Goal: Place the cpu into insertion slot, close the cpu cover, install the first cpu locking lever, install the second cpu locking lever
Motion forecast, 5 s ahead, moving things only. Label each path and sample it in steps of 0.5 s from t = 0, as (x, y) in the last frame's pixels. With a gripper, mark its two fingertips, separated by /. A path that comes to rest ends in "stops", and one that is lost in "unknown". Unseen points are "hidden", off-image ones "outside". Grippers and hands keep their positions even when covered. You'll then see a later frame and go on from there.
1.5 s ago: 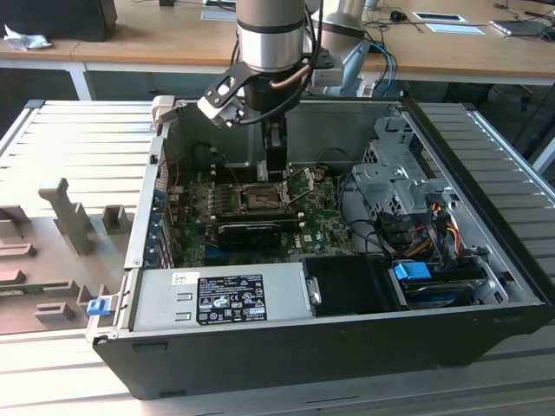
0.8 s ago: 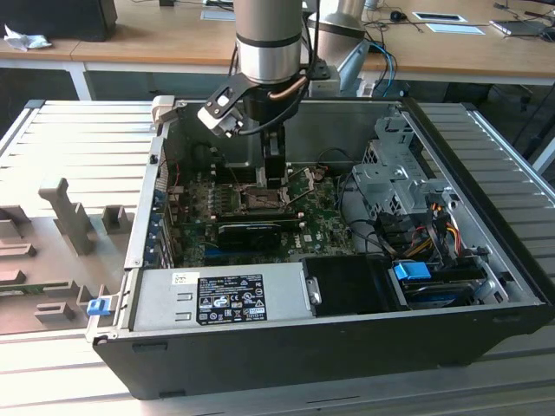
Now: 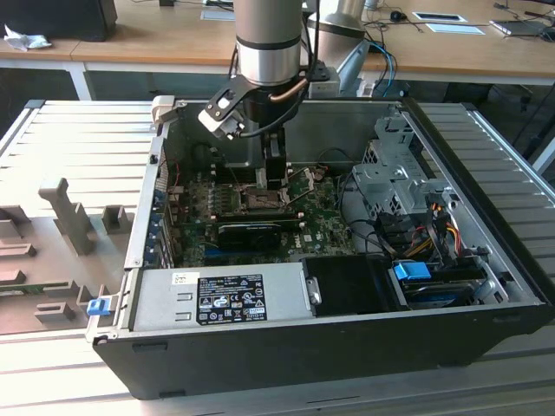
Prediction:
silver square CPU: (272, 179) (272, 179) (272, 180) (272, 181) (272, 183) (271, 186) (269, 188) (267, 189) (265, 190) (264, 192) (262, 193)
gripper: (276, 197)/(273, 178) (276, 197)/(273, 178) (276, 198)/(273, 179) (276, 199)/(273, 180) (276, 200)/(273, 181) (273, 204)/(270, 185) (272, 206)/(269, 187) (270, 205)/(268, 187) (267, 206)/(264, 188) (266, 209)/(263, 192) (265, 212)/(263, 194)

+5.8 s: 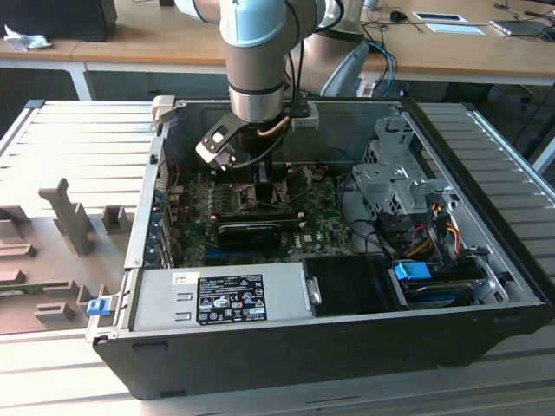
gripper: (266, 214)/(263, 196) (266, 214)/(263, 196) (266, 215)/(263, 194) (266, 213)/(263, 192) (266, 208)/(264, 193) (265, 200)/(265, 198) (265, 198)/(265, 197) stops

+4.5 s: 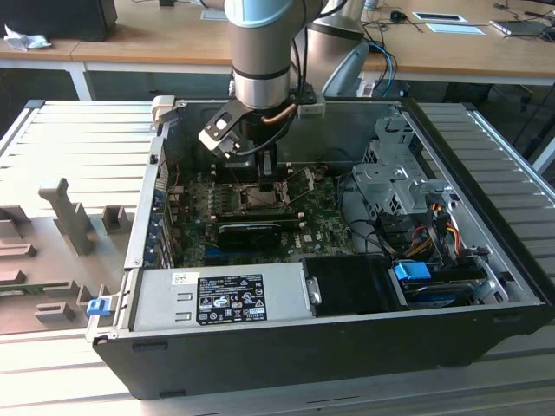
gripper: (268, 197)/(268, 197) (268, 196)/(268, 196) (268, 194)/(268, 194) (268, 192)/(268, 192) (268, 191)/(268, 190) (268, 189)/(268, 189) (269, 187)/(268, 187) (269, 186)/(269, 185) stops

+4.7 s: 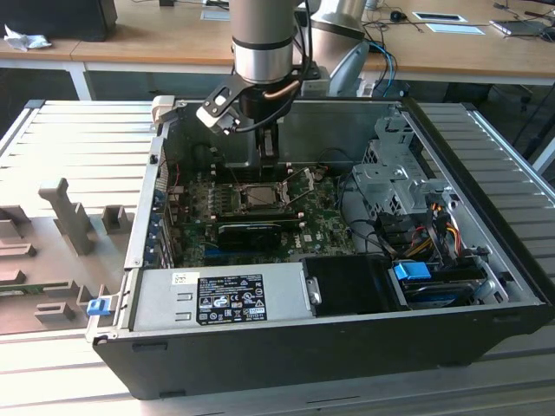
gripper: (269, 182)/(269, 182) (269, 181)/(269, 181) (269, 180)/(269, 180) (269, 178)/(269, 178) (269, 176)/(269, 176) (269, 174)/(269, 173) (269, 171)/(269, 171) (269, 169)/(269, 169) (270, 167)/(270, 167) stops

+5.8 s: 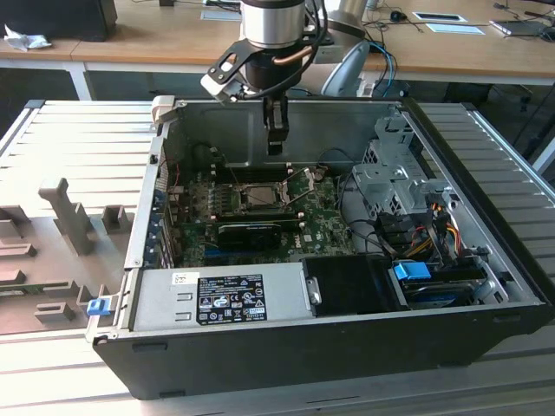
gripper: (276, 161)/(276, 161) (282, 161)/(282, 161) (287, 161)/(287, 161) (292, 161)/(292, 160) (292, 163)/(292, 163) (293, 171)/(293, 171) (303, 174)/(303, 174) (308, 179)/(308, 178) (317, 179)/(317, 179) (324, 181)/(324, 181) (327, 183)/(327, 183)

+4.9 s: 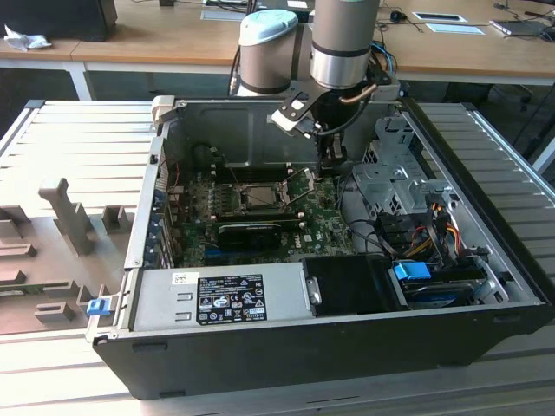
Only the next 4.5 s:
metal CPU socket cover: (298, 185) (297, 185) (295, 184) (293, 183) (290, 182) (287, 182) (283, 181) (267, 192) (263, 195) (263, 195)
gripper: (327, 182)/(327, 182) (325, 185)/(325, 185) (319, 185)/(319, 185) (316, 185)/(316, 185) (312, 185)/(312, 185) (305, 185)/(305, 185) (297, 186)/(297, 186) (289, 186)/(289, 186) (285, 189)/(285, 189) (278, 192)/(278, 192)

